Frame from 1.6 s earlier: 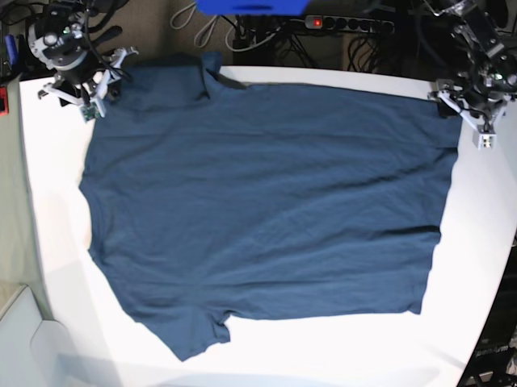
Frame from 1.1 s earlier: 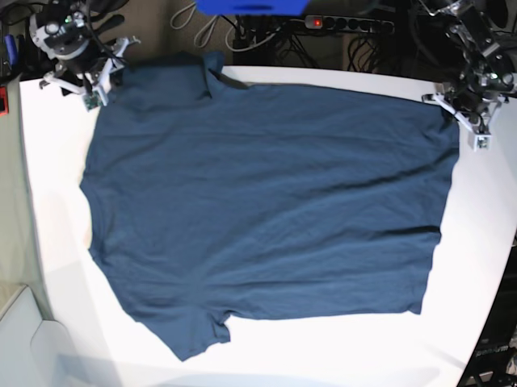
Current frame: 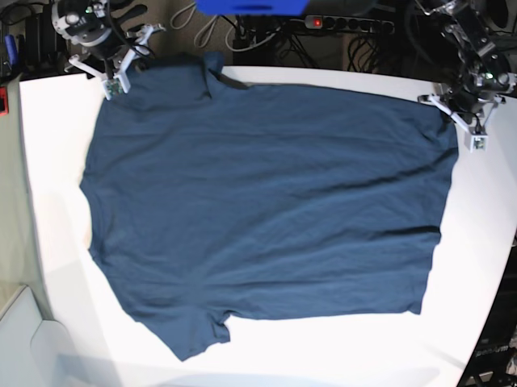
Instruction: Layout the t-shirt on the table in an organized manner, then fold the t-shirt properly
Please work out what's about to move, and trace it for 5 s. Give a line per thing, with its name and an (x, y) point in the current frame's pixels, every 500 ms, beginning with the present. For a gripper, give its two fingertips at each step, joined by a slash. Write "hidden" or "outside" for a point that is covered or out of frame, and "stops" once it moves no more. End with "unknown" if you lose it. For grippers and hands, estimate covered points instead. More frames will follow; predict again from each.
dark blue t-shirt: (259, 199) (259, 199) (259, 198) (259, 201) (255, 212) (256, 226) (258, 229) (258, 233) stops
robot's left gripper: (444, 115)/(441, 115) (444, 114)/(441, 114) (445, 111)/(441, 111) (463, 132)/(460, 131) (459, 157)/(456, 156) (450, 176)/(447, 176) (447, 188)/(444, 188) (453, 192)/(450, 192) (448, 196)/(445, 197) (447, 197)/(444, 197) (449, 204)/(446, 205)
robot's right gripper: (146, 69)/(124, 77) (144, 85)/(132, 89) (126, 85)/(125, 85) (122, 98)/(121, 98) (113, 136)/(112, 136) (111, 168)/(110, 169) (123, 200)/(122, 200) (119, 207)/(118, 207) (124, 214)/(123, 215) (126, 224)/(125, 224) (128, 218)/(127, 219)

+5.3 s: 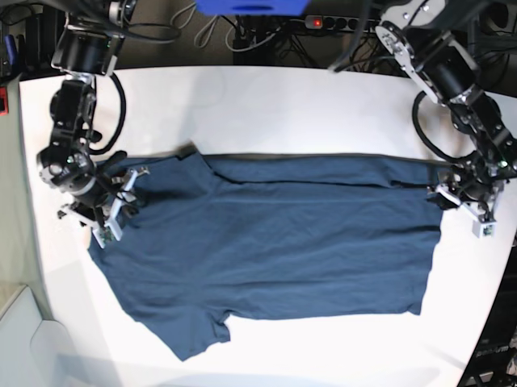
dark blue t-shirt: (258, 237) (259, 237) (259, 237) (259, 237) (259, 237) (259, 236) (260, 233) (262, 231) (260, 214) (258, 188) (259, 179)
robot's left gripper: (459, 203)/(438, 205) (459, 184)/(432, 187) (454, 173)/(428, 176) (438, 180)/(436, 181) (437, 182)/(435, 182) (438, 182)/(436, 182) (457, 198)/(455, 197) (458, 203)/(456, 203) (450, 148)/(448, 148) (452, 122)/(450, 121) (452, 118)/(450, 117)
robot's right gripper: (136, 213)/(116, 222) (129, 190)/(105, 202) (130, 184)/(106, 197) (103, 185)/(78, 195) (110, 165)/(87, 173) (99, 172)/(98, 172) (78, 208)/(77, 209) (83, 210)/(82, 211) (78, 148)/(77, 149) (81, 110)/(79, 111) (90, 91)/(89, 92)

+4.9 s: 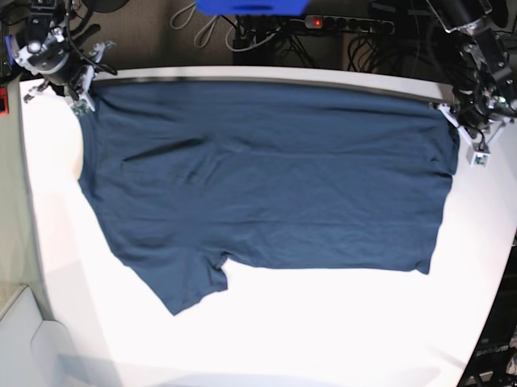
dark blue t-shirt: (258, 180) (260, 177) (262, 175) (263, 173) (261, 168) stops
robot's left gripper: (453, 120)/(451, 120) (452, 111)/(450, 111) (451, 106)/(449, 105) (469, 103)/(447, 99) (474, 109)/(451, 103) (502, 119)/(479, 118) (488, 202)/(465, 201) (450, 231)/(429, 233) (440, 233)/(420, 237) (455, 236)/(435, 240) (445, 234)/(426, 238)
robot's right gripper: (89, 92)/(87, 93) (91, 92)/(89, 93) (96, 89)/(83, 97) (95, 95)/(81, 104) (80, 106)/(58, 116) (79, 100)/(52, 113) (96, 200)/(69, 212) (106, 225)/(80, 235) (103, 223)/(76, 234) (102, 223)/(76, 233) (117, 225)/(92, 234)

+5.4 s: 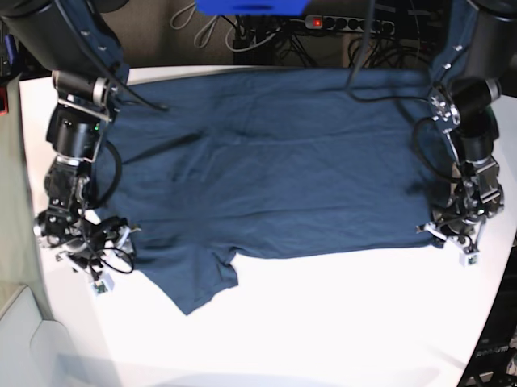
dark blue t-shirt: (261, 168) (261, 168) (261, 168) (261, 168) (258, 170) (252, 172) (248, 170) (246, 163) (244, 148) stops
robot's left gripper: (437, 235)/(432, 236) (435, 235)/(433, 236) (435, 235)/(433, 236) (435, 234)/(432, 235) (435, 234)/(432, 235) (435, 236)/(432, 236) (420, 242)/(417, 242) (426, 221)/(424, 220) (439, 189)/(436, 188) (440, 151)/(438, 150) (455, 227)/(453, 226)
robot's right gripper: (132, 254)/(108, 261) (137, 249)/(115, 255) (135, 248)/(122, 252) (126, 257)/(104, 263) (135, 245)/(121, 248) (116, 251)/(114, 251) (100, 239)/(99, 239) (83, 234)/(81, 235) (75, 208)/(74, 209) (79, 187)/(78, 187) (79, 198)/(77, 198)

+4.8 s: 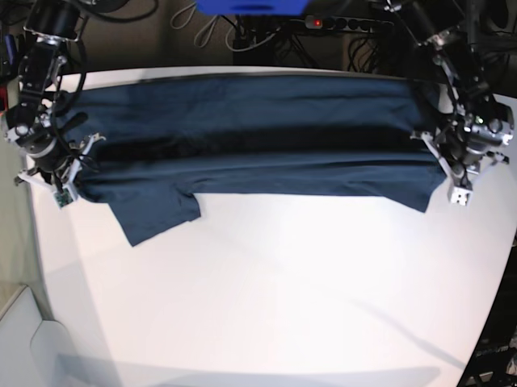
dark blue t-shirt: (245, 141) (245, 152) (246, 162) (246, 163) (246, 163) (246, 163) (246, 163) (246, 163) (247, 160) (247, 149) (242, 135)
robot's left gripper: (446, 168)/(444, 168) (441, 258)/(438, 258) (413, 257)/(410, 256) (430, 265)/(418, 265) (439, 246)/(415, 246) (423, 237)/(400, 239) (420, 234)/(411, 235) (413, 233)/(413, 233) (431, 232)/(431, 232) (443, 202)/(442, 202) (441, 168)/(440, 168)
robot's right gripper: (79, 187)/(78, 188) (87, 207)/(85, 208) (95, 223)/(94, 224) (103, 225)/(102, 226) (104, 225)/(103, 226) (103, 225)/(102, 226) (103, 226)/(102, 227) (103, 226)/(102, 227) (100, 226)/(98, 227) (84, 219)/(83, 219) (71, 190)/(69, 190)

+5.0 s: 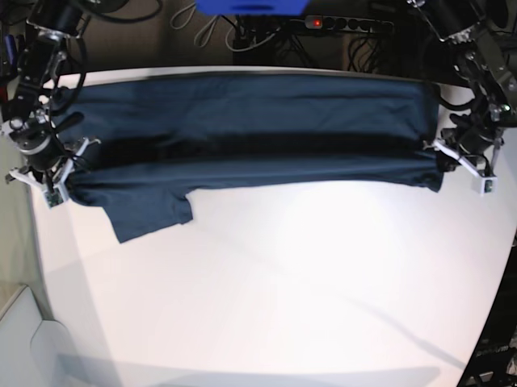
dark blue t-shirt: (242, 135) (243, 131) (243, 128) (243, 125) (242, 121) (241, 120) stops
robot's left gripper: (441, 168)/(440, 168) (443, 161)/(442, 161) (445, 147)/(444, 147) (446, 148)/(445, 148) (444, 140)/(444, 140) (444, 143)/(429, 143) stops
robot's right gripper: (71, 190)/(69, 190) (76, 163)/(75, 164) (79, 150)/(77, 151) (83, 134)/(81, 135) (92, 125)/(91, 126) (95, 120)/(76, 131) (75, 141)/(52, 153) (69, 154)/(46, 166) (81, 117)/(59, 131) (87, 148)/(64, 163) (119, 212)/(95, 222)

